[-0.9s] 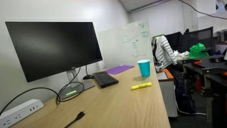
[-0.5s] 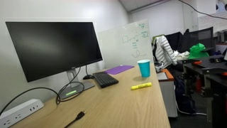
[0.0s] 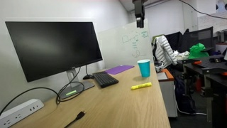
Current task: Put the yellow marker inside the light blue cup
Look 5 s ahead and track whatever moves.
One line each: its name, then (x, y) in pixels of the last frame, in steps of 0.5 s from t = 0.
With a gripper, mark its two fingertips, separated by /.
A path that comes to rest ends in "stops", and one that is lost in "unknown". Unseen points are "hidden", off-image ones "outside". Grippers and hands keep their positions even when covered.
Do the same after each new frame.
yellow marker: (141, 86) (141, 86) (141, 86) (141, 86) (141, 86) (141, 86) (140, 85) (134, 77) (132, 71) (131, 67) (132, 62)
gripper: (141, 29)/(139, 28) (142, 50)/(142, 54) (141, 52)/(143, 56) (139, 70)/(144, 75) (136, 81)/(140, 86) (136, 86)/(139, 89) (136, 86)/(137, 88) (129, 77)/(129, 79) (128, 70)/(127, 71) (127, 65)/(125, 67) (131, 59)/(128, 60)

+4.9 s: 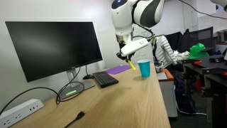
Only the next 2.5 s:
yellow marker: (131, 64) (137, 57) (140, 49) (139, 47) (142, 53) (143, 57)
gripper: (129, 61)/(127, 62) (137, 54)/(134, 54) (142, 45)/(139, 46) (140, 44)/(138, 45) (144, 51)/(142, 51) (144, 54)/(142, 54)

